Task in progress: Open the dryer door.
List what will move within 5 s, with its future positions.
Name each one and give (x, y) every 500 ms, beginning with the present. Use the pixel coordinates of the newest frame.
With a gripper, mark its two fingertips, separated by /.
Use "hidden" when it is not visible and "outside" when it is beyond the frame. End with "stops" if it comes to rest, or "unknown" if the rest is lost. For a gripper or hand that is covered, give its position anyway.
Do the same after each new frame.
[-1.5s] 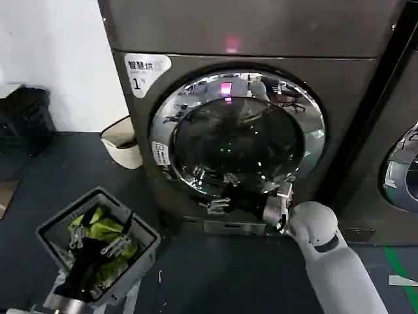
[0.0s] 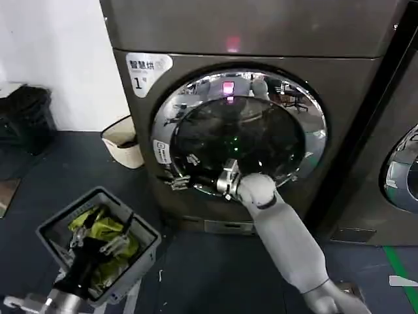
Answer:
round chrome-rimmed dryer door: (238, 135) (236, 143) (238, 159) (246, 176) (256, 192) (304, 202) (362, 210) (387, 207) (391, 197) (394, 190) (394, 190)
left gripper: (100, 207)/(133, 213) (92, 199)/(123, 203) (110, 184)/(132, 193) (155, 181)/(169, 198) (214, 187)/(224, 214) (260, 198)/(273, 229) (304, 212)/(320, 244) (311, 205)/(327, 236) (293, 185)/(308, 213) (263, 173)/(277, 198) (183, 191)/(192, 216)
right gripper: (157, 177)/(174, 159) (168, 211)/(174, 179) (185, 252)/(185, 216) (246, 248)/(256, 219) (337, 214)/(364, 196) outside outside outside outside outside outside

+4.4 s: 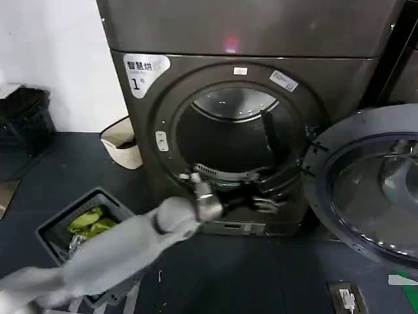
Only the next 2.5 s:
left gripper: (279, 169)/(293, 195) (198, 186)/(210, 211) (124, 208)/(122, 234) (101, 218)/(99, 247) (81, 226)/(79, 258) (76, 223)/(73, 256)

